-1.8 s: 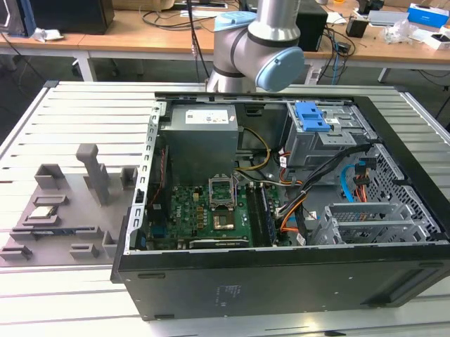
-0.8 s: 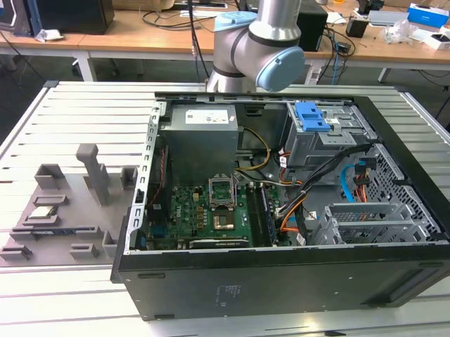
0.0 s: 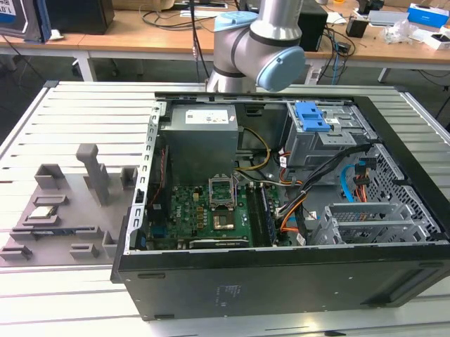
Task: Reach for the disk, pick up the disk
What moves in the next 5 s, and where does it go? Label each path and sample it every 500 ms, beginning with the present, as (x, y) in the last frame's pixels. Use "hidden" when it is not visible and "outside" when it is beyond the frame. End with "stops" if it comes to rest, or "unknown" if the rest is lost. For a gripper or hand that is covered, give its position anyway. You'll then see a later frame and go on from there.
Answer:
hard disk in blue caddy: (10, 6) (21, 5) (32, 5) (43, 4) (55, 4) (67, 4) (81, 4) (96, 4) (111, 4) (126, 4) (138, 4)

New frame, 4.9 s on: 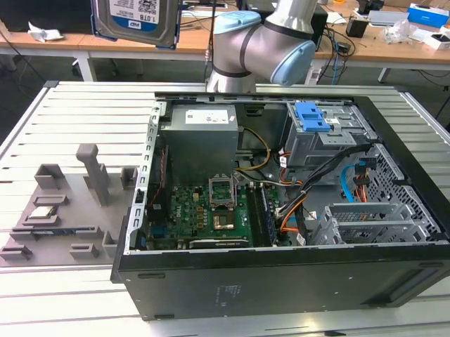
hard disk in blue caddy: (136, 4) (149, 4) (162, 4) (175, 4) (188, 4) (201, 4) (211, 4) (222, 4) (231, 5) (240, 7) (252, 8)

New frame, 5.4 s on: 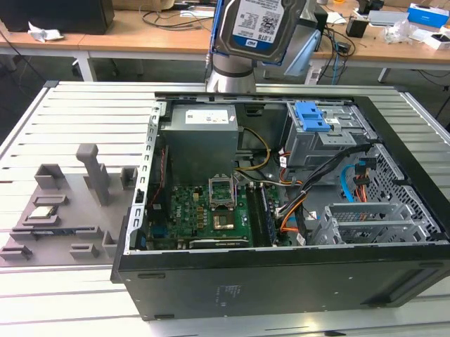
hard disk in blue caddy: (262, 9) (284, 10) (306, 11) (328, 13) (339, 13) (353, 13) (366, 13) (372, 15) (377, 17) (383, 19) (388, 20)

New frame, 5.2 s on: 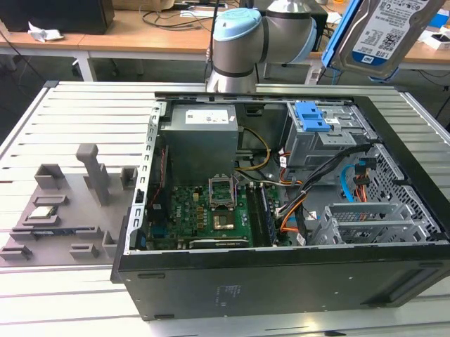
hard disk in blue caddy: (390, 21) (394, 23) (397, 26) (400, 28) (404, 31) (408, 33) (411, 36) (414, 39) (417, 42) (420, 45) (423, 48)

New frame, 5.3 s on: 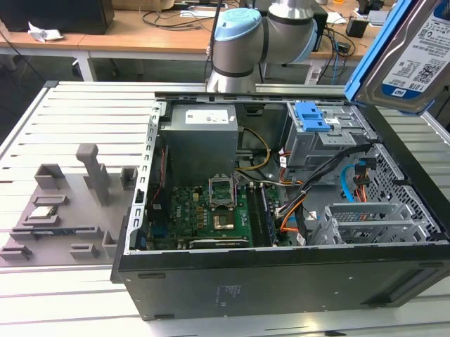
hard disk in blue caddy: (425, 50) (429, 54) (432, 58) (436, 67) (441, 85) (443, 96) (444, 106) (444, 119) (442, 129) (440, 137) (437, 144)

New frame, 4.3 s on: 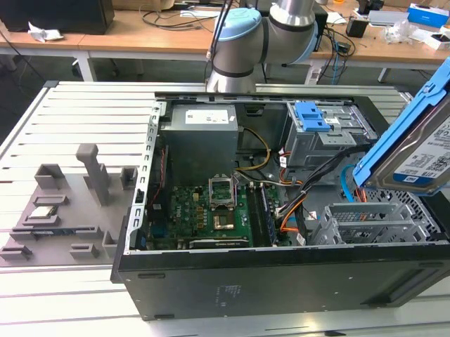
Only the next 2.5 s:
hard disk in blue caddy: (441, 134) (438, 141) (435, 147) (431, 152) (428, 158) (425, 163)

